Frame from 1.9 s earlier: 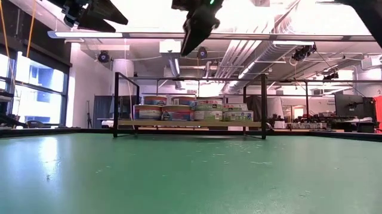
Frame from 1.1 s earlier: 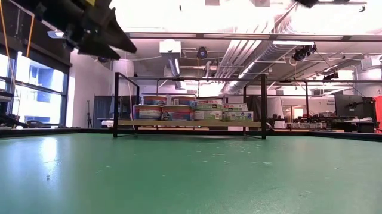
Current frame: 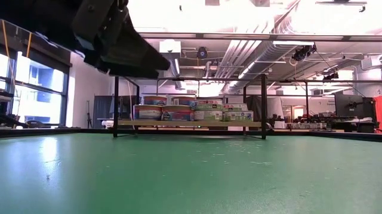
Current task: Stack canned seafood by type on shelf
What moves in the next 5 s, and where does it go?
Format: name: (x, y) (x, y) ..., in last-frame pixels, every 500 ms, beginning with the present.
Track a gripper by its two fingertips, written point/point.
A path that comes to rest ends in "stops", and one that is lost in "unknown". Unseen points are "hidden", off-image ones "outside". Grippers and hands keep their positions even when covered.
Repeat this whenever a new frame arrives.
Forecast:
blue and red seafood can: hidden (248, 137) (199, 133) (179, 132) (180, 132) (183, 132) (181, 124) (177, 121) (176, 123) (179, 123) (182, 128)
robot's left gripper: (157, 76)/(166, 68) (161, 69)/(170, 57) (138, 42)/(134, 22) (128, 102)/(127, 102) (149, 113)/(147, 118) (176, 137)/(176, 151) (172, 129)/(169, 139) (162, 119)/(161, 128) (160, 121)/(160, 128) (161, 130)/(164, 126) (165, 132)/(169, 121)
robot's right gripper: outside (271, 128)/(271, 128) (214, 60)/(214, 60) (221, 109)/(221, 113) (208, 124)/(208, 124) (194, 144)/(193, 140) (197, 141)/(194, 138) (194, 135)/(194, 134) (212, 129)/(210, 122) (192, 122)/(187, 99) (180, 136)/(176, 110)

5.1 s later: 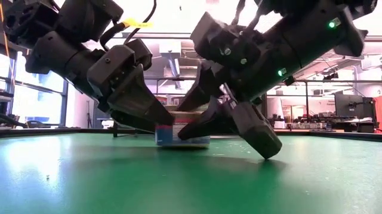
blue and red seafood can: (183, 130) (175, 122) (207, 121) (218, 121) (224, 121) (226, 121) (230, 112) (221, 57) (199, 26) (182, 31) (174, 26)
robot's left gripper: (164, 132)/(168, 122) (157, 113)/(157, 105) (143, 81)/(145, 78) (185, 94)/(199, 90) (208, 108)/(224, 100) (212, 113)/(224, 103) (219, 116)/(225, 110) (208, 63)/(208, 44) (186, 13)/outside (170, 66)/(171, 46) (160, 11)/outside
robot's right gripper: (181, 138)/(177, 116) (181, 136)/(181, 135) (186, 131)/(186, 131) (259, 90)/(259, 90) (285, 74)/(285, 74) (283, 71)/(283, 71) (285, 70)/(277, 66) (275, 83)/(255, 46) (238, 56)/(225, 21) (221, 34)/(212, 3) (196, 15)/outside

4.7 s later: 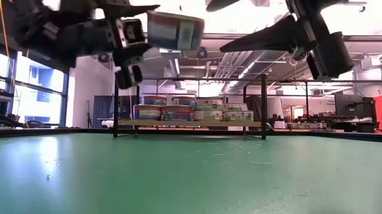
blue and red seafood can: (175, 32) (174, 22) (173, 13) (173, 4) (176, 12) (180, 21) (173, 29) (163, 36) (153, 43) (151, 71) (152, 91)
robot's left gripper: (165, 39)/(162, 17) (161, 4)/outside (161, 9)/outside (161, 11)/outside (153, 53)/(141, 23) (152, 2)/(139, 3) outside/(180, 10) (181, 15)/(181, 22) (157, 32)/(157, 42) (156, 61)/(157, 70) (155, 84)/(155, 93)
robot's right gripper: (222, 47)/(209, 12) (186, 9)/outside (179, 22)/outside (178, 18)/outside (183, 46)/(181, 27) (188, 24)/(185, 16) (187, 31)/(184, 23) (188, 34)/(184, 25) (198, 38)/(202, 23) (232, 61)/(234, 46) (244, 58)/(245, 42)

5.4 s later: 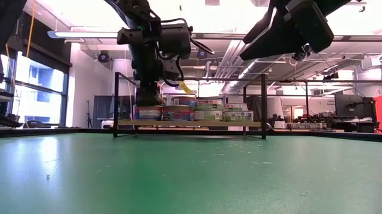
green and white tuna can: hidden hidden hidden hidden hidden hidden hidden hidden hidden (311, 144) (198, 138)
robot's left gripper: (151, 89)/(151, 98) (152, 90)/(151, 103) (152, 91)/(151, 106) (157, 81)/(155, 97) (156, 83)/(155, 98) (154, 79)/(154, 92) (159, 43)/(165, 44) (159, 32)/(164, 23) (154, 59)/(165, 56) (155, 61)/(166, 58) (156, 99)/(158, 108)
robot's right gripper: (242, 57)/(244, 42) (241, 56)/(243, 41) (241, 56)/(243, 42) (239, 58)/(242, 44) (239, 58)/(242, 44) (239, 58)/(242, 44) (267, 72)/(257, 57) outside outside (294, 91)/(294, 91) (291, 110)/(278, 112)

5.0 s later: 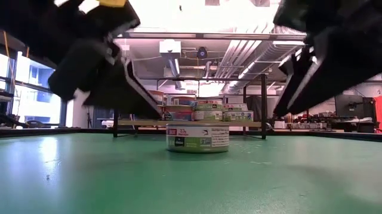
green and white tuna can: (198, 138) (198, 138) (205, 137) (212, 138) (217, 138) (204, 138) (191, 138) (182, 137) (181, 137) (180, 137) (174, 137)
robot's left gripper: (156, 99)/(158, 108) (181, 106)/(181, 109) (190, 127)/(186, 137) (196, 130)/(199, 137) (204, 146)/(207, 155) (212, 144)/(211, 149) (214, 124)/(213, 127) (141, 104)/(137, 104) (157, 140)/(155, 143) (163, 137)/(162, 140) (146, 130)/(143, 134)
robot's right gripper: (291, 110)/(278, 112) (269, 96)/(245, 94) (265, 94)/(246, 97) (260, 132)/(258, 130) (236, 152)/(231, 145) (223, 140)/(211, 136) (205, 140)/(199, 141) (211, 137)/(207, 137) (194, 149)/(193, 147) (193, 144)/(190, 140) (198, 143)/(198, 142)

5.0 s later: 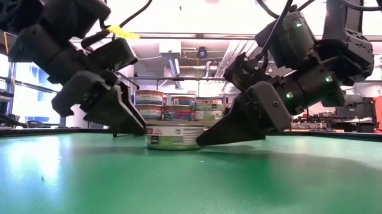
green and white tuna can: (174, 137) (174, 137) (168, 137) (170, 105) (179, 107) (183, 117) (177, 118) (177, 119) (177, 119) (184, 119) (204, 106)
robot's left gripper: (146, 130)/(143, 134) (149, 125)/(145, 128) (149, 127)/(146, 129) (158, 117)/(156, 118) (157, 124)/(155, 125) (165, 139)/(163, 142) (142, 148)/(136, 154) (140, 113)/(136, 119) (166, 109)/(161, 110) (172, 111)/(168, 113) (146, 108)/(141, 112)
robot's right gripper: (198, 143)/(198, 142) (195, 134)/(196, 136) (181, 133)/(185, 135) (179, 69)/(182, 82) (189, 92)/(191, 101) (189, 91)/(191, 102) (183, 86)/(186, 96) (191, 71)/(186, 75) (196, 85)/(170, 71) (201, 119)/(169, 103) (211, 109)/(199, 103)

